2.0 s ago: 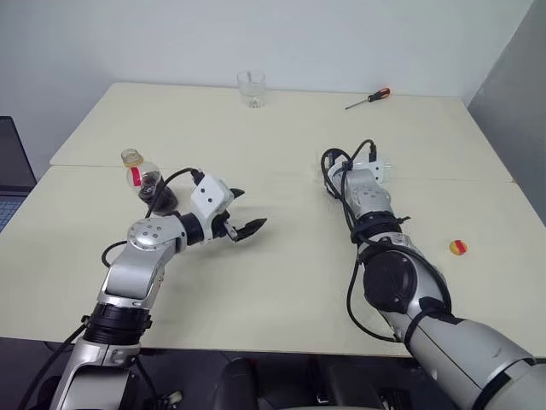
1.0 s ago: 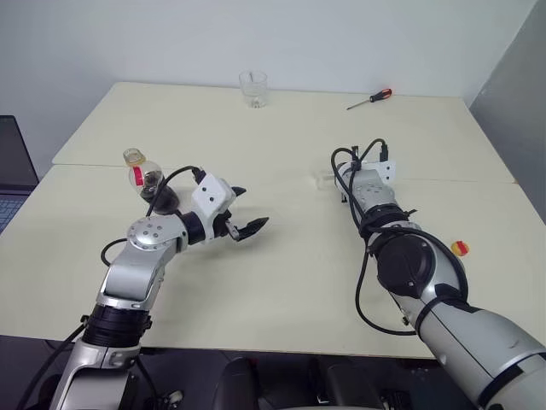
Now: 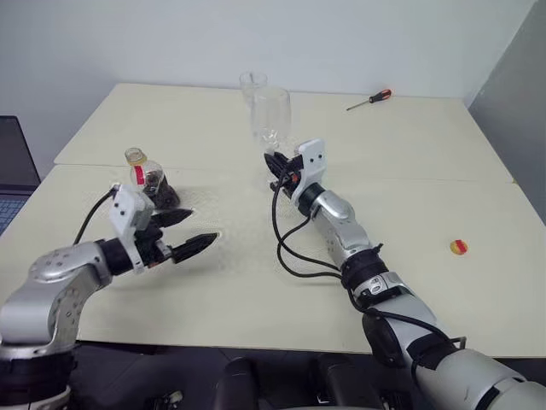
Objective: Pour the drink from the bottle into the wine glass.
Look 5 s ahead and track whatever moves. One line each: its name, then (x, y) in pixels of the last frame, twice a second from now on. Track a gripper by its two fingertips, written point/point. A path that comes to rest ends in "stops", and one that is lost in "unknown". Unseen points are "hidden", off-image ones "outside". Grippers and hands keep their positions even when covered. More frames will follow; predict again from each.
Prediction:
clear wine glass: (271, 129) (282, 162) (288, 171) (292, 172) (293, 172) (295, 172) (298, 172) stops
left gripper: (194, 211)/(218, 234) (192, 194)/(221, 219) (193, 188)/(222, 214) (194, 185)/(223, 212) (172, 195)/(205, 213) (150, 205)/(187, 214) (144, 203)/(182, 209) (142, 200)/(179, 207) (139, 198)/(177, 204) (140, 187)/(175, 194) (149, 173)/(183, 180)
right gripper: (273, 151)/(264, 154) (288, 176)/(281, 179) (293, 186)/(284, 188) (293, 193)/(276, 204) (307, 161)/(291, 186) (320, 129)/(305, 167) (310, 123)/(295, 164) (309, 124)/(293, 163) (307, 125)/(290, 162) (307, 128)/(290, 165) (308, 129)/(290, 167)

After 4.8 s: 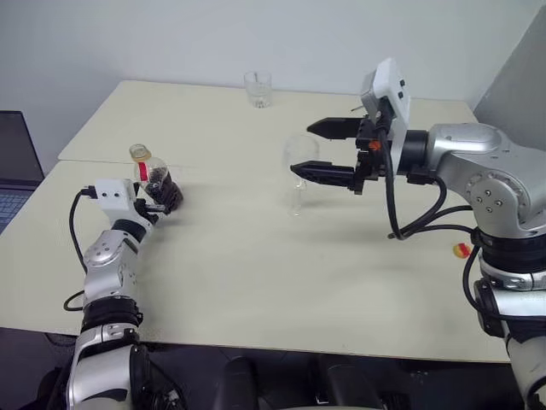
plastic drink bottle with red label: (157, 179) (162, 173) (171, 162) (209, 117) (253, 113) (251, 118) (257, 115) (270, 108) (267, 105) (265, 101) (260, 100)
left gripper: (142, 179)/(175, 187) (156, 167)/(189, 172) (161, 158)/(187, 161) (200, 115)/(225, 124) (242, 101)/(261, 120) (246, 103)/(256, 125) (255, 100)/(259, 123) (269, 92)/(259, 116) (267, 88)/(257, 113) (267, 85)/(255, 110) (261, 85)/(254, 109)
right gripper: (306, 129)/(289, 167) (310, 128)/(292, 167) (322, 132)/(303, 169) (365, 160)/(339, 190) (370, 186)/(341, 216) (370, 176)/(339, 207) (372, 175)/(340, 206) stops

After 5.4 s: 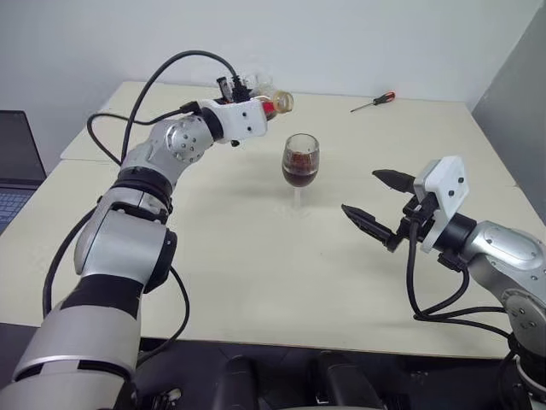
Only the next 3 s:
plastic drink bottle with red label: (250, 102) (221, 129) (183, 159) (183, 168) stops
left gripper: (245, 90)/(254, 113) (210, 121)/(230, 134) (171, 155)/(195, 157) (170, 167)/(205, 170) (171, 168)/(208, 175) (164, 149)/(195, 167) (177, 136)/(202, 167)
right gripper: (372, 173)/(341, 205) (348, 162)/(321, 199) (318, 152)/(295, 196) (317, 153)/(295, 196) (322, 155)/(302, 196) (343, 147)/(322, 187) (368, 142)/(347, 179)

